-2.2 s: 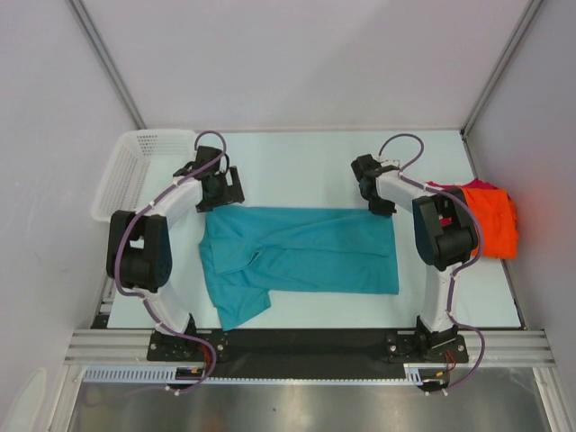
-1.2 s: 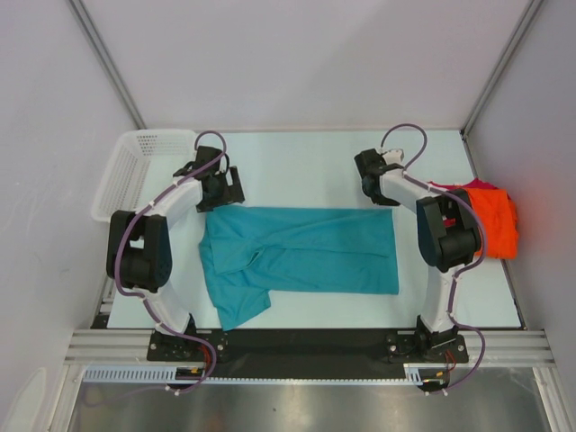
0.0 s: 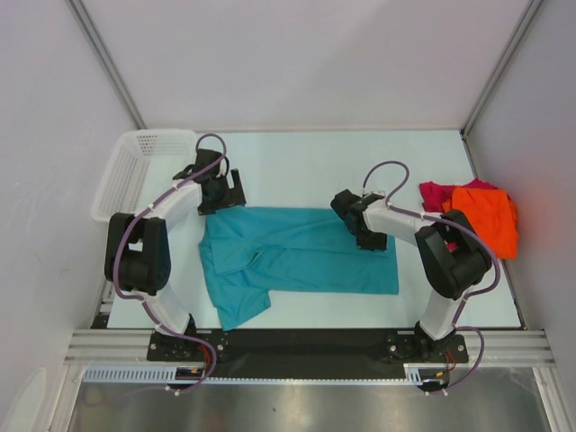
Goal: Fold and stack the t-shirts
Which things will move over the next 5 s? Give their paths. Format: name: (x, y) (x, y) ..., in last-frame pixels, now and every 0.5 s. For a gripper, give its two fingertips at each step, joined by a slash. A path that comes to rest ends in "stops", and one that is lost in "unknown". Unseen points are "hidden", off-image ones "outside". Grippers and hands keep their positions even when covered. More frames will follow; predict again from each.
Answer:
teal t-shirt: (292, 257) (292, 257) (298, 257) (303, 257) (305, 257) (305, 257) (305, 257) (307, 255) (307, 249) stops
robot's left gripper: (216, 212)/(243, 204) (216, 211)/(243, 204) (216, 211)/(243, 204) (216, 211)/(243, 204) (216, 211)/(243, 204) (216, 211)/(243, 204) (218, 212)/(245, 205) (224, 220)/(249, 210) (224, 215)/(248, 205) (216, 212)/(244, 202) (225, 259)/(256, 255)
robot's right gripper: (375, 248)/(384, 248) (382, 255)/(386, 255) (394, 252)/(394, 252) (399, 235)/(399, 235) (406, 237)/(406, 237) (395, 233)/(401, 233) (384, 219)/(389, 219) (383, 212)/(388, 211) (377, 198)/(382, 197) (377, 203)/(383, 203) (375, 247)/(382, 247)

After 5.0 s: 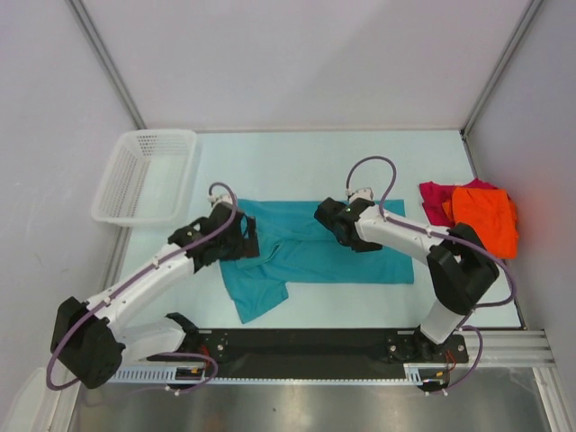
teal t-shirt: (307, 249) (307, 249) (307, 249) (307, 249) (307, 248) (309, 246) (313, 243) (315, 239) (313, 233) stops
robot's left gripper: (225, 252)/(256, 249) (236, 294)/(267, 295) (239, 314)/(270, 315) (237, 317)/(268, 317) (260, 309)/(263, 309) (259, 306)/(259, 306) (257, 274)/(257, 274) (260, 250)/(260, 250) (246, 232)/(246, 232) (247, 230)/(247, 230) (227, 223)/(255, 216)
robot's right gripper: (374, 245)/(380, 245) (378, 249)/(386, 249) (383, 247)/(390, 247) (383, 246)/(391, 246) (390, 246)/(398, 246) (397, 248)/(405, 248) (397, 253)/(405, 254) (394, 254)/(403, 254) stops

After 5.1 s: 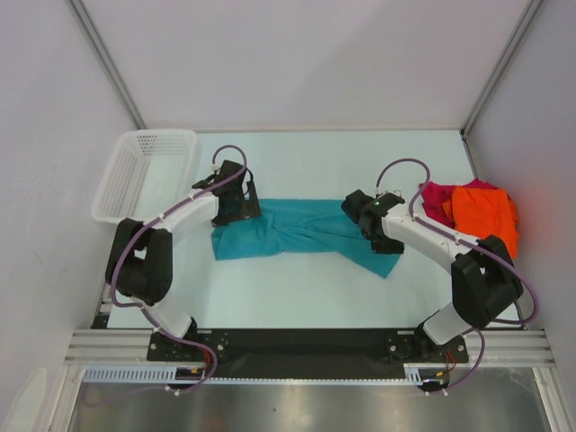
robot's left gripper: (227, 223)/(255, 216) (227, 222)/(255, 215) (248, 217)/(277, 213) (248, 225)/(276, 222) (224, 222)/(252, 214) (224, 218)/(252, 210) (210, 197)/(241, 188) (209, 205)/(240, 198) (209, 208)/(240, 201) (218, 222)/(247, 215) (218, 221)/(247, 215)
robot's right gripper: (392, 252)/(400, 252) (391, 252)/(399, 252) (388, 251)/(396, 251) (390, 253)/(398, 253) (391, 253)/(399, 253) (386, 255)/(397, 255) (373, 275)/(384, 275) (373, 276)/(380, 276) (376, 274)/(376, 274) (378, 237)/(378, 237) (384, 221)/(384, 221)

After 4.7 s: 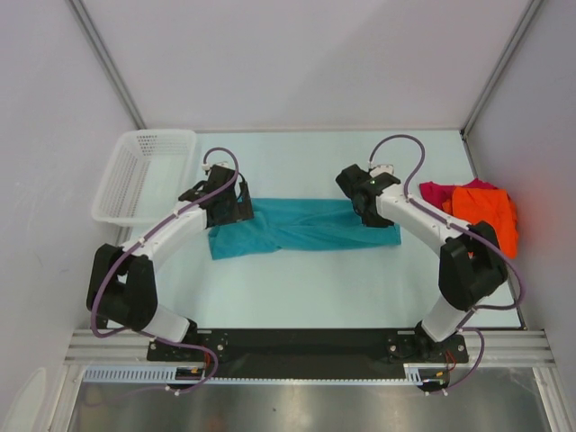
robot's left gripper: (218, 222)/(248, 215) (217, 221)/(246, 215) (216, 221)/(246, 215) (220, 219)/(249, 213) (230, 208)/(257, 202) (229, 212)/(256, 206) (234, 206)/(254, 202) (239, 205)/(247, 203) (239, 206)/(239, 206) (227, 208)/(227, 208) (212, 212)/(240, 204)
robot's right gripper: (385, 225)/(385, 225) (387, 222)/(387, 222) (398, 215)/(398, 215) (397, 218)/(397, 218) (397, 217)/(397, 217) (396, 218)/(396, 218) (396, 219)/(396, 219) (399, 223)/(399, 223) (399, 223)/(399, 223) (398, 218)/(398, 218) (397, 219)/(397, 219)

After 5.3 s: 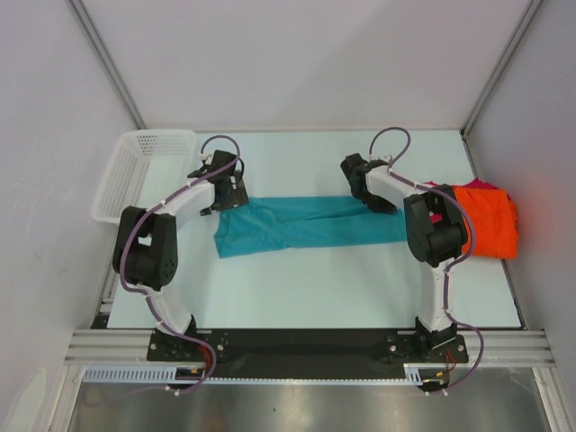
teal t-shirt: (306, 223) (306, 223) (306, 223) (306, 223) (306, 222) (304, 221) (299, 218) (299, 218) (298, 220) (296, 224) (294, 228)
robot's left gripper: (211, 212)/(239, 204) (211, 205)/(240, 197) (213, 207)/(243, 200) (225, 239)/(254, 234) (229, 245)/(257, 238) (222, 240)/(248, 229) (210, 204)/(234, 189) (265, 205)/(292, 201) (269, 213)/(297, 213) (262, 217)/(291, 217) (248, 216)/(277, 213)
robot's right gripper: (394, 211)/(397, 211) (392, 206)/(396, 206) (395, 206)/(399, 205) (376, 220)/(380, 219) (386, 205)/(390, 205) (394, 204)/(398, 204) (395, 201)/(399, 201) (401, 204)/(405, 205) (392, 219)/(396, 219) (389, 222)/(392, 222) (378, 249)/(381, 248)

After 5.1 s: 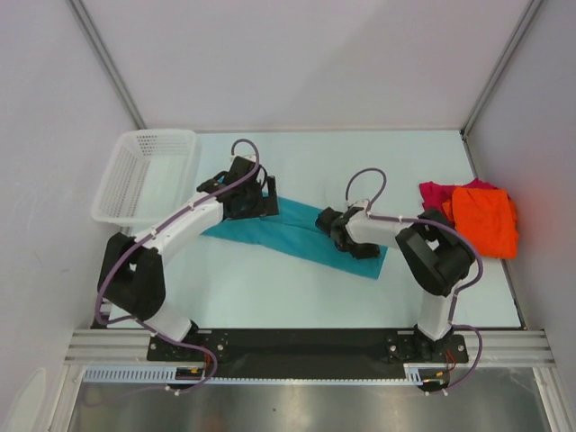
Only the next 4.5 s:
teal t-shirt: (294, 229) (296, 239) (294, 241) (292, 240) (291, 240) (288, 237) (290, 230) (298, 226) (304, 226) (303, 226)
robot's left gripper: (246, 215)/(276, 212) (237, 218)/(267, 212) (231, 223)/(260, 216) (219, 226)/(246, 212) (223, 220)/(247, 205) (222, 212)/(243, 196) (231, 193)/(252, 177) (256, 176)/(276, 162) (252, 179)/(276, 168) (250, 186)/(274, 175)
robot's right gripper: (376, 255)/(379, 254) (363, 285)/(367, 285) (335, 240)/(339, 239) (335, 237)/(338, 236) (350, 233)/(354, 232) (359, 240)/(363, 239) (362, 239)/(366, 238) (364, 238)/(368, 237) (368, 246)/(372, 245) (369, 248)/(373, 247)

